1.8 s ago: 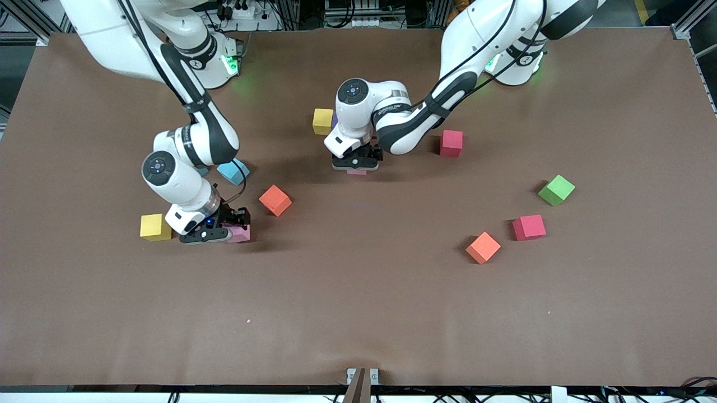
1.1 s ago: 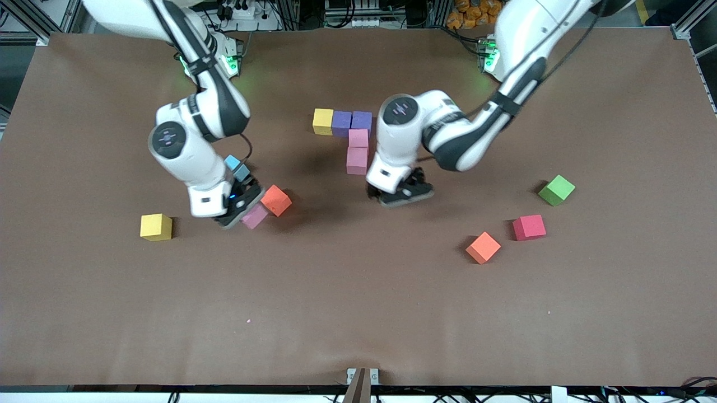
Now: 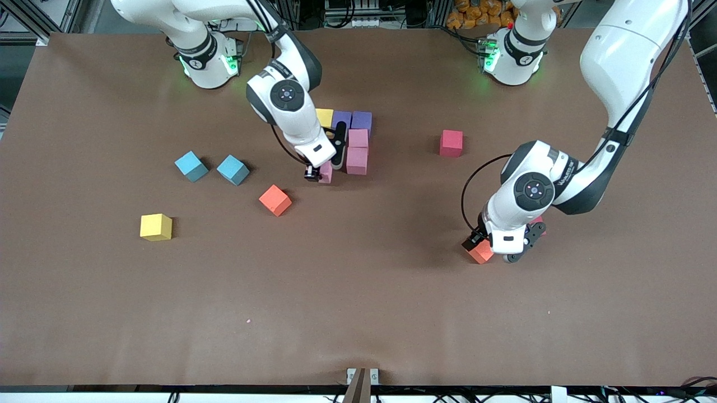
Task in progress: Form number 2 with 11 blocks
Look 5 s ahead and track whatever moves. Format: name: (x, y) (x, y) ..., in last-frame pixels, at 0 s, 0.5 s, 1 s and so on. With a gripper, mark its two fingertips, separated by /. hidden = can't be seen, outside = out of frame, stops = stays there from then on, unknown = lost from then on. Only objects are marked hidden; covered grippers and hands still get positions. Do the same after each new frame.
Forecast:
pink block: (322, 171) (331, 166) (332, 166) (335, 164) stops
orange block: (483, 247) (483, 247) (483, 247) (483, 247) (482, 249) (480, 251) (465, 249) (453, 243) (443, 233) (425, 218) (401, 202)
robot's left gripper: (469, 244)/(490, 222) (471, 247)/(490, 226) (472, 252)/(492, 230) (472, 254)/(492, 233) (475, 252)/(489, 238) (474, 256)/(487, 242) (458, 253)/(469, 238) (447, 250)/(455, 233) (435, 237)/(442, 220) (427, 230)/(431, 211) (397, 209)/(400, 191)
robot's right gripper: (318, 178)/(321, 162) (328, 172)/(329, 157) (329, 173)/(330, 158) (333, 170)/(334, 154) (334, 171)/(335, 156) (335, 170)/(336, 155) (335, 170)/(337, 155) (337, 173)/(339, 152) (334, 173)/(337, 147) (321, 168)/(324, 141) (248, 203)/(257, 173)

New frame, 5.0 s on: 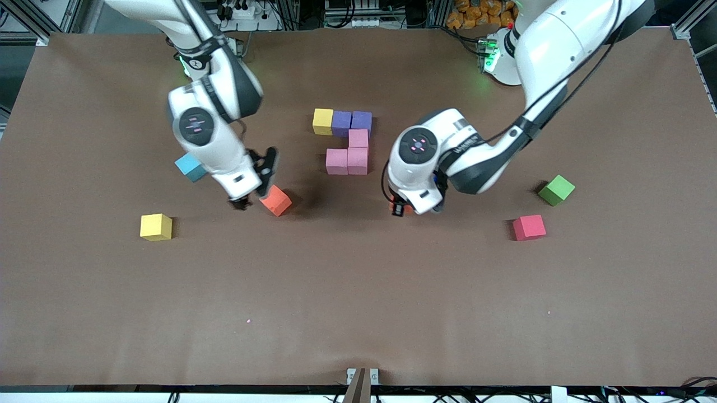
orange block: (402, 203) (371, 179) (350, 164) (333, 155) (322, 155) (317, 157) stops
robot's left gripper: (398, 210)/(401, 191) (362, 184)/(365, 166) (340, 171)/(342, 154) (326, 163)/(328, 146) (314, 163)/(316, 147) (309, 163)/(311, 147) (310, 165)/(313, 149) (309, 165)/(312, 150) (311, 169)/(313, 154) stops
robot's right gripper: (251, 202)/(259, 172) (179, 218)/(196, 189) (149, 218)/(177, 197) (129, 220)/(160, 204) (130, 219)/(160, 205) (135, 221)/(165, 206) (160, 219)/(189, 203) (181, 216)/(210, 204) (191, 215)/(219, 204) (206, 213)/(234, 201) (210, 214)/(237, 201)

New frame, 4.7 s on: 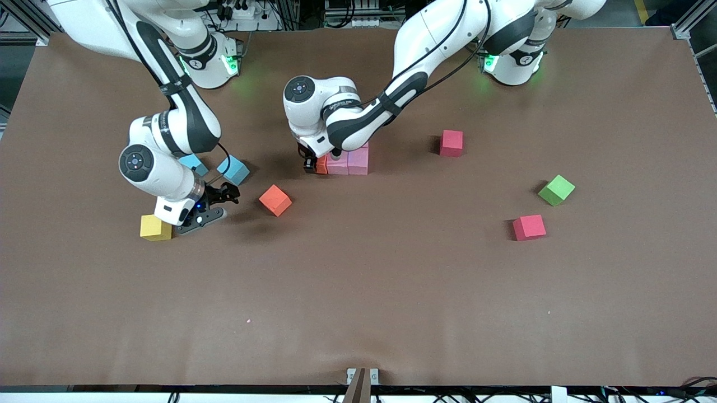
orange block: (274, 200) (274, 200) (274, 200) (275, 201) (276, 201) (277, 201) (278, 202) (288, 197) (302, 188) (309, 185) (314, 183)
robot's left gripper: (313, 170)/(315, 153) (310, 173)/(313, 148) (310, 167)/(312, 141) (336, 185)/(335, 156) (401, 230)/(397, 199) (463, 255)/(461, 222) (496, 253)/(505, 223) (506, 244)/(528, 221) (513, 245)/(541, 230) (521, 248)/(549, 235) (517, 241)/(545, 230)
robot's right gripper: (208, 213)/(235, 201) (210, 214)/(238, 201) (222, 212)/(249, 197) (242, 212)/(268, 195) (264, 212)/(287, 194) (266, 209)/(288, 191) (271, 208)/(285, 196) (272, 204)/(288, 194) (294, 187)/(313, 184) (307, 180)/(325, 180) (306, 182)/(324, 182)

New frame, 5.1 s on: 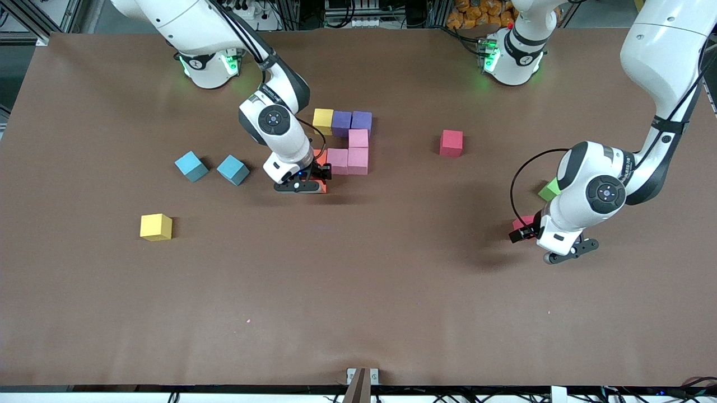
crimson block: (529, 227) (529, 227) (529, 227) (529, 227) (531, 231) (536, 232) (540, 233) (545, 234) (530, 224) hidden hidden
robot's left gripper: (516, 240)/(544, 229) (518, 236)/(547, 228) (513, 232)/(542, 226) (513, 232)/(542, 226) (521, 233)/(539, 230) (540, 240)/(561, 236) (545, 241)/(567, 236) (537, 238)/(559, 233) (524, 230)/(547, 227) (492, 223)/(514, 219) (442, 220)/(463, 215)
robot's right gripper: (306, 182)/(324, 182) (308, 184)/(326, 184) (306, 187)/(324, 187) (306, 187)/(323, 187) (305, 187)/(323, 187) (305, 186)/(323, 187) (305, 185)/(323, 186) (305, 185)/(323, 186) (300, 184)/(327, 185) (280, 190)/(310, 191) (217, 208)/(249, 204)

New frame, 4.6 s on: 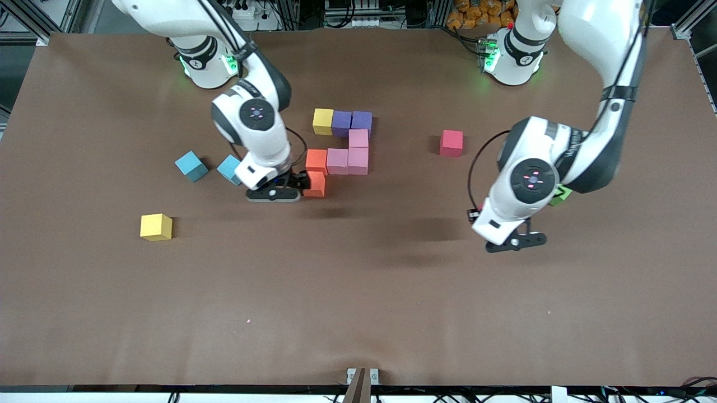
crimson block: hidden hidden hidden hidden (495, 238) (501, 230) (505, 222) (489, 225) (473, 228) (463, 229) (464, 229)
yellow block: (156, 227) (156, 227) (156, 227) (156, 227) (156, 227) (156, 228) (157, 228) (171, 228) (186, 228) (215, 222) (270, 209)
robot's left gripper: (481, 221)/(503, 217) (432, 220)/(453, 214) (398, 223)/(418, 217) (426, 239)/(445, 231) (485, 243)/(505, 233) (500, 231)/(522, 223) (491, 226)/(513, 219) (449, 233)/(468, 223) (450, 237)/(465, 222) (457, 240)/(466, 222) (464, 243)/(468, 222)
robot's right gripper: (269, 193)/(300, 193) (203, 211)/(236, 206) (155, 222)/(188, 216) (140, 227)/(172, 220) (138, 231)/(169, 223) (133, 234)/(164, 226) (131, 235)/(161, 229) (137, 233)/(164, 229) (150, 234)/(168, 230) (207, 227)/(225, 224) (266, 209)/(283, 210)

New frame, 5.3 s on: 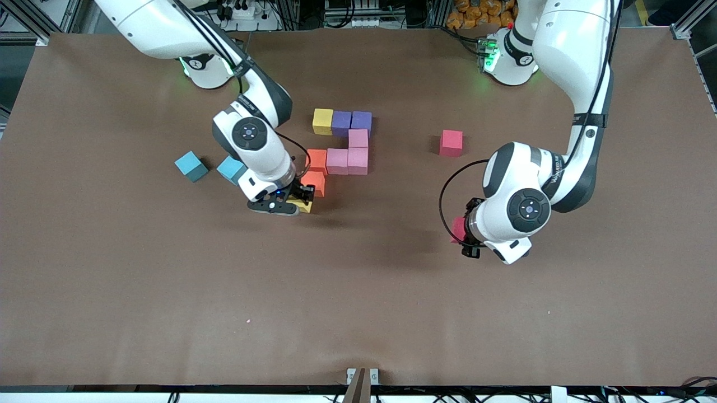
crimson block: (465, 229) (458, 229) (452, 230) (445, 230) (433, 228) (421, 225) (408, 222) (396, 219) (386, 217) (373, 216) (364, 217)
robot's left gripper: (463, 243)/(465, 222) (454, 243)/(455, 221) (450, 243)/(449, 222) (447, 245)/(444, 224) (426, 239)/(426, 218) (406, 232)/(408, 212) (401, 231)/(403, 211) (395, 229)/(397, 210) (386, 226)/(388, 207) (372, 226)/(373, 208) (357, 225)/(357, 208)
robot's right gripper: (289, 201)/(305, 203) (299, 206)/(315, 208) (299, 207)/(315, 210) (300, 208)/(316, 211) (302, 208)/(318, 209) (302, 208)/(318, 209) (299, 207)/(322, 209) (296, 208)/(325, 210) (267, 217)/(299, 221) (197, 202)/(233, 202) (128, 178)/(167, 180)

